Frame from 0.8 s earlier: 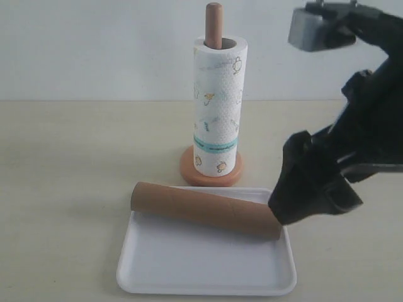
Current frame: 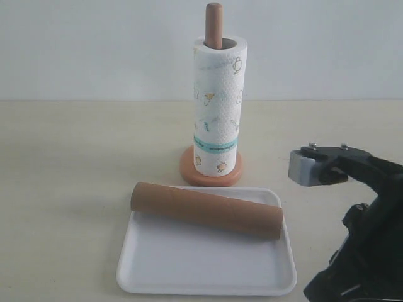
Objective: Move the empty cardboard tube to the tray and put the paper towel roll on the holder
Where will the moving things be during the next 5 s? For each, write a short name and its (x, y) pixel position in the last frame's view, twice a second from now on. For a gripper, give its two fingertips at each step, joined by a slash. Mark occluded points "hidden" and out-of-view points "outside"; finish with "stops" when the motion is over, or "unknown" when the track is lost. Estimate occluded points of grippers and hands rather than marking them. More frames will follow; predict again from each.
robot's right gripper: outside (287, 258)/(291, 257) (341, 289)/(345, 289) (378, 229)/(381, 227) outside outside outside stops

